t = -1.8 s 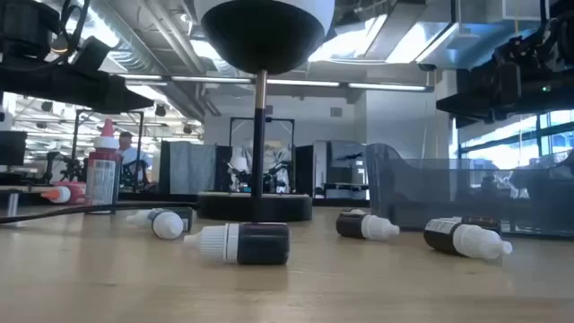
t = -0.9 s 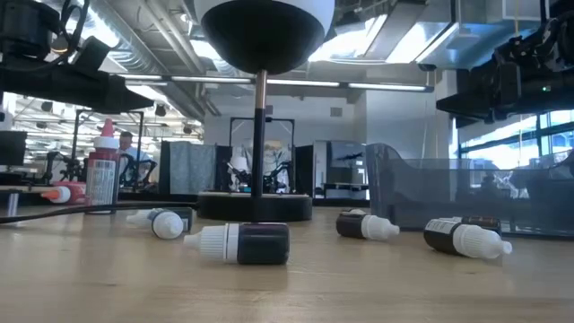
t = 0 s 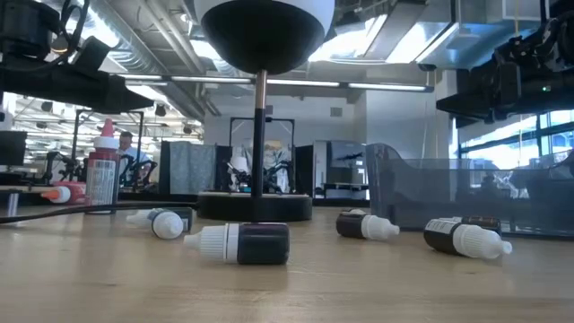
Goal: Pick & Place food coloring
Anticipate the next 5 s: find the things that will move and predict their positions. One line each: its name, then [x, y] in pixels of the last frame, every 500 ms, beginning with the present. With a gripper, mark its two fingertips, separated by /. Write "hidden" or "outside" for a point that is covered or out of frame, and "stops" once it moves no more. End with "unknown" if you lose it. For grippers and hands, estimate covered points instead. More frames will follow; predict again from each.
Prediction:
robot's right gripper: [435, 106]/[436, 108] [435, 106]/[436, 108] [435, 106]/[436, 108] [435, 106]/[436, 108] [435, 106]/[436, 108] [435, 103]/[436, 106] [435, 101]/[436, 110] [440, 57]/[440, 73] [401, 77]/[406, 86] [387, 133]/[391, 137] [381, 148]/[385, 151]

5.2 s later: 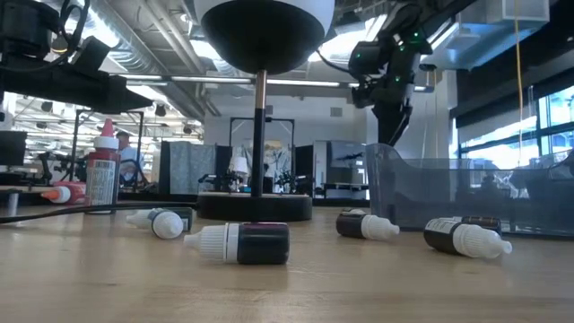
purple food coloring bottle: [380, 183] [380, 183] [380, 183] [380, 183] [380, 183] [380, 183] [378, 182] [376, 163] [386, 133] [398, 118] [400, 159]
robot's right gripper: [381, 152]/[385, 155] [381, 164]/[383, 166] [383, 167]/[385, 168] [390, 176]/[392, 176] [381, 175]/[383, 175] [380, 174]/[382, 175] [377, 172]/[378, 173] [374, 151]/[375, 152] [409, 92]/[407, 98] [407, 98]/[403, 106] [413, 139]/[408, 144]

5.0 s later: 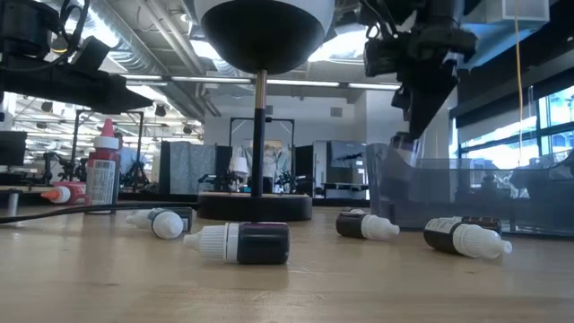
purple food coloring bottle: [400, 159] [397, 170] [392, 171] [388, 173] [384, 175] stops
robot's right gripper: [413, 139]/[408, 144] [411, 148]/[406, 152] [407, 150]/[402, 153] [407, 150]/[402, 153] [407, 150]/[401, 153] [414, 136]/[406, 141] [520, 41]/[486, 63] outside outside outside outside

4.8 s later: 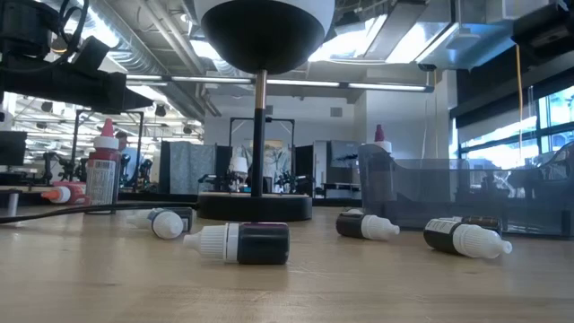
robot's right gripper: outside outside outside outside outside outside outside outside outside outside [462, 47]/[449, 52]

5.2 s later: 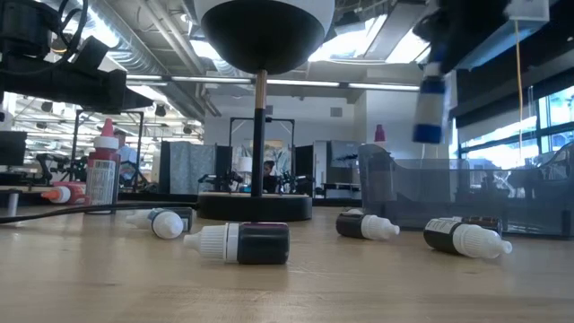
blue food coloring bottle: [431, 99] [419, 147] [415, 159] [411, 170] [410, 178] stops
robot's right gripper: [439, 75]/[428, 79] [424, 124]/[415, 127] [418, 141]/[409, 143] [417, 144]/[408, 145] [415, 142]/[404, 144] [401, 110]/[393, 113] outside/[541, 65] outside outside outside outside

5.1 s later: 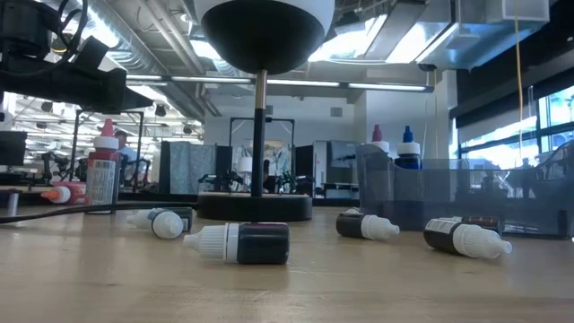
small dark dropper bottle with white cap: hidden hidden hidden [565, 99] [456, 118] [425, 157] [428, 186] [437, 202] [437, 215] stops
robot's right gripper: outside outside outside outside [435, 125]/[424, 122] [425, 168]/[418, 167] [427, 193]/[419, 190] [450, 199]/[436, 197] [432, 134]/[415, 138] [469, 133]/[449, 136] [496, 206]/[481, 196]

